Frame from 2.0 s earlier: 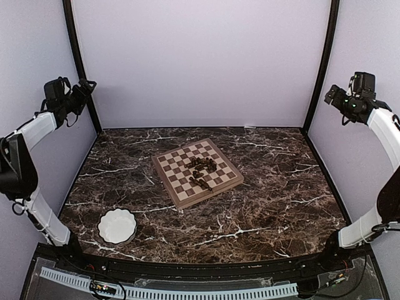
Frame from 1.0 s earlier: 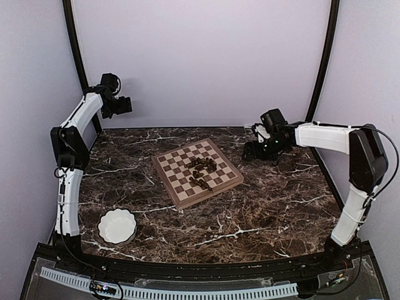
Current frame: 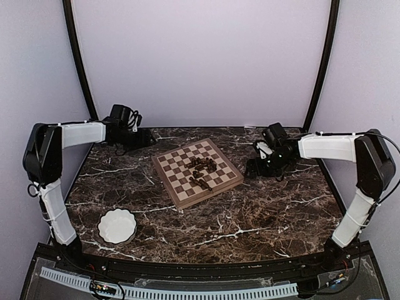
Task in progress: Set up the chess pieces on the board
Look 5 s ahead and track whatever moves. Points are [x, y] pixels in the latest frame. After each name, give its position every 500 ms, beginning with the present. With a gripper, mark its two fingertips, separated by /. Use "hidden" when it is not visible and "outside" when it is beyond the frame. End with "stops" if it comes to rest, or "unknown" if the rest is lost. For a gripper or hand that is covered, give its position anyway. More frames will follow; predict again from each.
wooden chessboard: [198, 172] [198, 172] [198, 173] [198, 180] [204, 183] [207, 183] stops
dark chess rook: [189, 166] [189, 166] [190, 167] [194, 175] [199, 179] [202, 181] stops
dark chess knight: [194, 161] [194, 161] [195, 162] [199, 168] [201, 171] stops
dark chess bishop: [196, 163] [196, 163] [196, 164] [200, 171] [203, 175] stops
robot's left gripper: [141, 146]/[155, 142] [159, 147]/[170, 142] [163, 155]/[172, 150] [159, 171]/[168, 167] [165, 189]/[175, 186] [168, 197]/[177, 196] [162, 161]/[172, 162] [172, 152]/[182, 151] [175, 155]/[185, 154] [173, 159]/[183, 158] [171, 163]/[181, 162]
robot's right gripper: [245, 176]/[262, 175] [245, 182]/[262, 180] [241, 185]/[258, 184] [242, 184]/[259, 182] [245, 183]/[262, 180] [247, 183]/[264, 180] [248, 157]/[259, 155] [236, 158]/[243, 158] [229, 160]/[237, 159] [218, 157]/[225, 157] [215, 160]/[221, 160]

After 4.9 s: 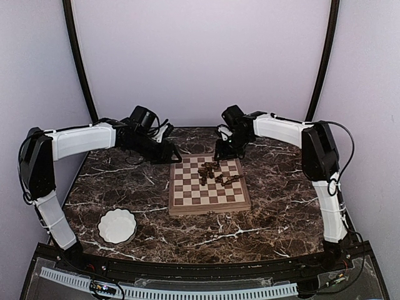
dark chess pawn: [217, 164] [217, 164] [219, 163] [219, 161] [220, 159] [227, 165] [239, 184] [238, 189] stops
robot's left gripper: [171, 162]/[181, 161] [170, 165]/[180, 164] [170, 165]/[179, 164] [170, 165]/[180, 164] [173, 163]/[182, 162] [178, 165]/[186, 163] [178, 167]/[187, 165] [178, 167]/[187, 165] [179, 166]/[188, 164] [178, 167]/[187, 165] [187, 171]/[195, 170]
robot's right gripper: [215, 160]/[222, 159] [217, 160]/[222, 160] [218, 162]/[222, 161] [220, 161]/[222, 161] [221, 155]/[222, 154] [228, 163]/[229, 162] [237, 183]/[238, 182] [237, 187]/[238, 186] [235, 189]/[239, 186] [229, 170]/[236, 167] [219, 166]/[222, 164]

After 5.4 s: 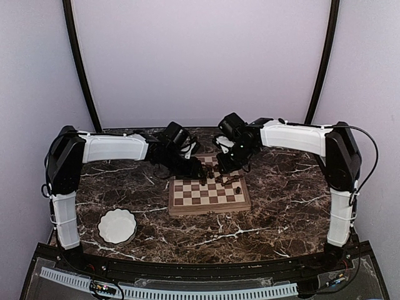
dark chess rook: [203, 181] [203, 181] [201, 181] [199, 182] [197, 182] [200, 180] [201, 179] [202, 177] [204, 170] [209, 156] [211, 151]
robot's left gripper: [195, 178]/[205, 178] [197, 184]/[206, 184] [197, 183]/[203, 184] [194, 186]/[197, 187] [194, 182]/[196, 183] [196, 182]/[197, 183] [198, 178]/[200, 179] [198, 178]/[200, 179] [198, 176]/[201, 177] [185, 145]/[193, 148] [201, 149]/[208, 152]
robot's right gripper: [221, 172]/[224, 170] [227, 166]/[231, 165] [230, 166]/[234, 165] [227, 163]/[231, 162] [207, 163]/[211, 162] [205, 172]/[210, 172] [203, 170]/[207, 171] [203, 172]/[205, 174] [203, 172]/[204, 173] [213, 152]/[213, 154] [214, 143]/[214, 145]

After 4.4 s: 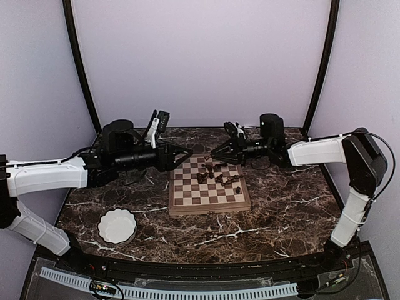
dark chess rook: [209, 157] [211, 152] [210, 152] [197, 170] [184, 189] [178, 200] [178, 204] [178, 201] stops
robot's left gripper: [184, 148]/[192, 152] [199, 150]/[206, 152] [208, 147]/[213, 149] [211, 145]/[213, 146] [191, 166]/[194, 167] [172, 201]/[175, 203] [175, 204]/[178, 206] [174, 199]/[178, 201] [176, 198]/[180, 200] [175, 193]/[184, 197] [194, 169]/[203, 172]
robot's right gripper: [212, 154]/[212, 156] [214, 143]/[214, 146] [215, 144]/[215, 146] [216, 142]/[216, 147] [241, 130]/[245, 136] [244, 153]/[251, 158] [242, 157]/[250, 161] [242, 158]/[250, 161] [241, 160]/[249, 163] stops

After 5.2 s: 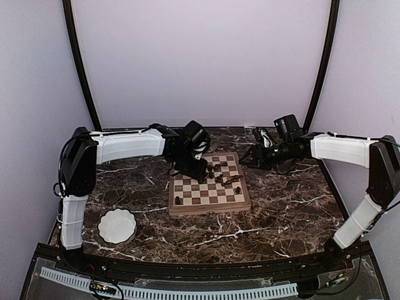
dark chess knight: [200, 177] [200, 177] [200, 176] [203, 172] [203, 171] [195, 188] [190, 196] [187, 198] stops
dark chess bishop: [205, 176] [205, 176] [205, 176] [203, 182] [203, 192] [202, 203] [202, 203] [203, 200] [201, 205] stops
robot's left gripper: [195, 174]/[203, 176] [197, 177]/[204, 178] [199, 176]/[202, 176] [201, 166]/[204, 167] [201, 163]/[203, 164] [192, 178]/[194, 180] [190, 191]/[193, 193] [188, 196]/[190, 198] [187, 195]/[190, 198] [186, 195]/[190, 198] [190, 190]/[196, 195]
robot's right gripper: [240, 162]/[247, 165] [240, 164]/[248, 167] [240, 164]/[248, 167] [236, 165]/[244, 168] [227, 164]/[235, 166] [224, 166]/[232, 167] [224, 167]/[233, 168] stops

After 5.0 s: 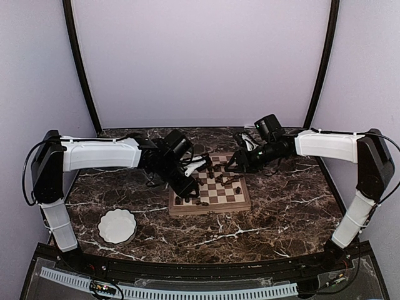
dark chess bishop: [202, 203] [202, 201] [202, 202] [202, 201] [203, 196] [211, 171] [217, 163] [219, 163] [221, 164] [221, 189] [221, 199]
robot's left gripper: [193, 190]/[198, 196] [203, 190]/[206, 197] [202, 195]/[204, 202] [201, 199]/[202, 204] [203, 195]/[204, 198] [212, 163]/[214, 165] [217, 161]/[218, 164] [218, 162]/[219, 164] [216, 157]/[221, 165] [176, 147]/[195, 157] [158, 147]/[181, 147]
robot's right gripper: [225, 170]/[233, 171] [226, 170]/[234, 172] [229, 170]/[237, 173] [229, 170]/[237, 173] [234, 165]/[242, 168] [226, 153]/[233, 157] [220, 158]/[226, 162] [219, 159]/[222, 162] [221, 162]/[223, 163] [222, 187]/[223, 186] [225, 195]/[226, 193]

